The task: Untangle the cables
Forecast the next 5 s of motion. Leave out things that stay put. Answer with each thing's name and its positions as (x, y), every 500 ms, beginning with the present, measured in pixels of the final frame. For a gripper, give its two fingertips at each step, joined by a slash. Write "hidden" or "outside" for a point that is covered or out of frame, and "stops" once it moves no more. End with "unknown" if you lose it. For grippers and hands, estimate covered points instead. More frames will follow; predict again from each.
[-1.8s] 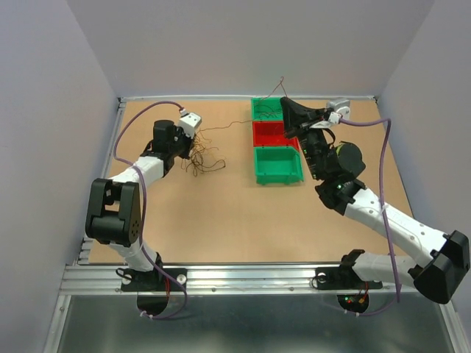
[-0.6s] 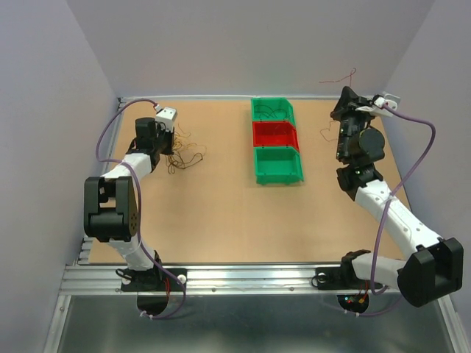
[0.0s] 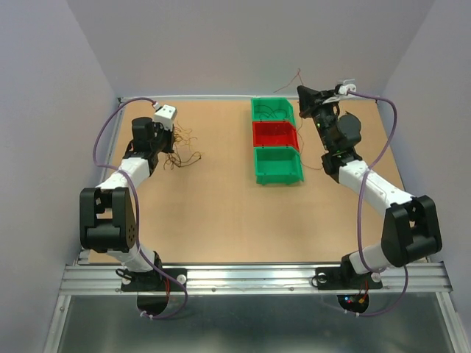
tangle of brown cables: (180, 152) (182, 153) (182, 153) (185, 154) (186, 153) (185, 153) (185, 152) (188, 153) stops
thin red cable: (300, 118) (283, 108) (280, 101) (280, 106) (290, 108) (302, 108) (310, 102) (305, 66) (287, 79) (272, 104) (274, 124)
thin yellow cable: (181, 136) (183, 137) (184, 137) (189, 138) (189, 137) (188, 136) (188, 136) (192, 137) stops
thin yellow cable: (183, 137) (184, 137) (186, 138) (190, 138) (190, 138) (189, 137) (190, 137) (194, 137) stops
robot's left gripper: (174, 138)/(174, 138) (176, 138)/(177, 138) (178, 138)/(178, 138) (182, 138)/(183, 139) (182, 138)/(182, 138) (181, 137)/(182, 137) (182, 138)/(182, 138) (186, 138)/(186, 139) stops
robot's right gripper: (298, 85)/(298, 85) (278, 74)/(278, 74) (275, 75)/(275, 75) (278, 77)/(278, 77) (279, 75)/(279, 75) (321, 74)/(321, 74) (339, 56)/(339, 56) (341, 10)/(341, 10) (270, 56)/(270, 56) (278, 83)/(278, 83) (284, 117)/(284, 117)

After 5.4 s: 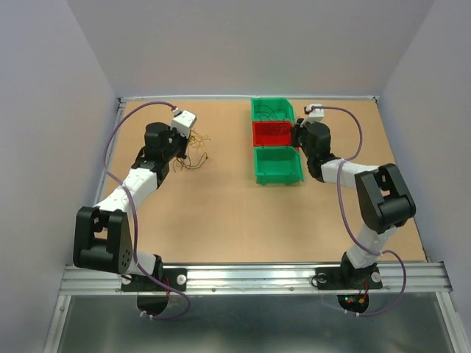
robot's right gripper: (293, 128)/(293, 128) (301, 126)/(301, 126) (285, 135)/(285, 135) (277, 139)/(277, 139) (276, 142)/(276, 142) (278, 140)/(278, 140) (278, 139)/(290, 136) (295, 129)/(309, 130) (291, 136)/(295, 136) (280, 133)/(280, 133) (271, 143)/(271, 143)

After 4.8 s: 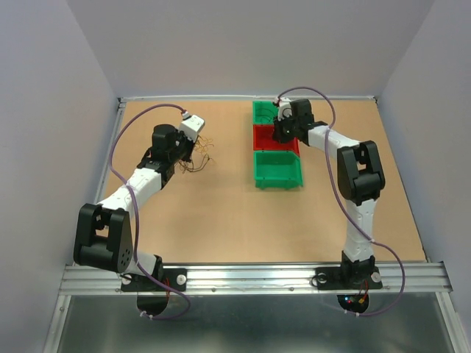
tangle of brown cables: (194, 158) (195, 159) (195, 159) (195, 159) (195, 159) (195, 159) (195, 159) (195, 159) (207, 165) (211, 173) (215, 178)
thin yellow cable: (202, 144) (202, 145) (202, 145) (203, 145) (204, 146) (204, 146) (204, 146) (204, 146) (214, 151) (219, 159) (221, 166)
thin yellow cable: (203, 145) (204, 146) (204, 146) (205, 146) (205, 146) (205, 146) (205, 146) (205, 146) (216, 153) (220, 161) (223, 167)
robot's left gripper: (193, 143)/(195, 144) (193, 143)/(195, 144) (194, 143)/(196, 145) (194, 144)/(196, 145) (195, 144)/(196, 145) (194, 144)/(196, 145) (195, 144)/(197, 145) (195, 144)/(197, 145) (207, 148)/(209, 150) (214, 158)/(216, 161) (215, 158)/(218, 163)
robot's right gripper: (273, 138)/(273, 138) (271, 142)/(271, 142) (271, 144)/(281, 140) (272, 132)/(285, 128) (279, 132)/(280, 132) (271, 137)/(271, 137) (271, 141)/(273, 140) (267, 133)/(281, 129) (244, 155)/(252, 144) (228, 166)/(232, 151) (226, 156)/(226, 156)

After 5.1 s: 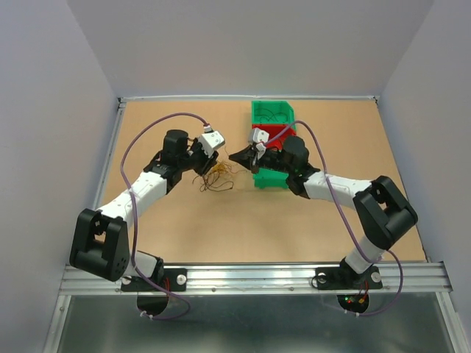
tangle of brown cables: (216, 179) (229, 188) (235, 196) (235, 196) (227, 191) (206, 171) (196, 166) (195, 165) (195, 165) (195, 165) (205, 168)
thin yellow cable: (222, 168) (235, 177) (236, 183) (237, 184) (244, 173) (240, 156) (196, 154) (192, 152) (191, 152) (191, 150) (201, 147)
thin yellow cable: (224, 168) (237, 179) (238, 185) (238, 185) (232, 177) (214, 156) (210, 148) (211, 134) stops
robot's left gripper: (212, 156)/(217, 162) (211, 148)/(220, 161) (227, 163)/(232, 180) (239, 173)/(241, 181) (224, 162)/(227, 165) (197, 145)/(200, 148) (173, 141)/(177, 143) (178, 136)/(189, 141) (182, 132)/(194, 137) (188, 131)/(188, 131) (214, 122)/(214, 122)
robot's right gripper: (228, 157)/(228, 157) (237, 152)/(237, 152) (235, 152)/(235, 152) (232, 154)/(232, 154) (285, 156)/(285, 156) (329, 161)/(329, 161) (354, 157)/(354, 157) (272, 154)/(281, 147) (268, 159)/(281, 147) (266, 160)/(279, 148) (235, 170)/(243, 154)

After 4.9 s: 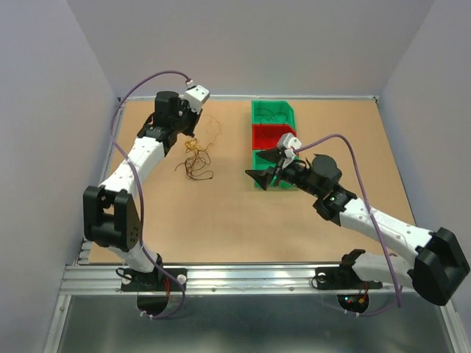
tangle of brown cables: (197, 165) (240, 179) (208, 171) (215, 180) (198, 170) stops
thin yellow cable: (194, 146) (227, 153) (212, 154) (210, 143) (189, 89) (213, 122) (215, 138) (213, 150) (215, 152) (211, 153) (216, 151)
thin yellow cable: (208, 135) (231, 138) (224, 139) (220, 120) (204, 58) (221, 107) (224, 121) (225, 130) (219, 131) stops
robot's left gripper: (198, 122)/(198, 122) (224, 124)/(224, 124) (226, 131)/(226, 131) (219, 96)/(219, 96) (165, 32)/(165, 32) (202, 90)/(202, 90) (213, 108)/(213, 108) (223, 121)/(223, 121) (209, 115)/(209, 115) (208, 114)/(208, 114) (212, 117)/(212, 117)
robot's right gripper: (245, 170)/(255, 154) (222, 167)/(228, 151) (212, 147)/(218, 135) (199, 149)/(201, 146) (203, 158)/(203, 158) (211, 164)/(218, 152) (215, 162)/(222, 149) (210, 163)/(212, 157) (211, 161)/(217, 152) (228, 157)/(236, 146) (222, 155)/(228, 142)

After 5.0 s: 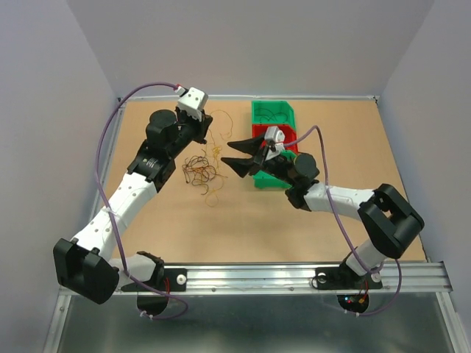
thin yellow cable: (216, 151) (214, 149) (209, 143) (205, 140) (204, 139) (204, 140) (217, 135) (261, 131) (289, 127) (290, 138) (287, 143)
thin yellow cable: (219, 129) (221, 128) (216, 124) (208, 120) (206, 120) (206, 119) (200, 117) (182, 116) (176, 113) (163, 112) (177, 121)
robot's left gripper: (212, 117)/(212, 117) (215, 119)/(215, 119) (207, 115)/(207, 115) (192, 107)/(192, 107) (194, 108)/(194, 108) (194, 108)/(194, 108) (194, 108)/(194, 108) (171, 108)/(171, 108) (148, 101)/(148, 101) (147, 99)/(147, 99) (156, 100)/(156, 100)
robot's right gripper: (222, 155)/(228, 142) (206, 146)/(212, 138) (205, 146)/(206, 144) (207, 151)/(209, 149) (201, 160)/(207, 149) (199, 150)/(205, 141) (207, 135)/(207, 135) (263, 122)/(263, 122) (301, 122)/(301, 122) (291, 133)/(291, 133) (287, 140)/(287, 140)

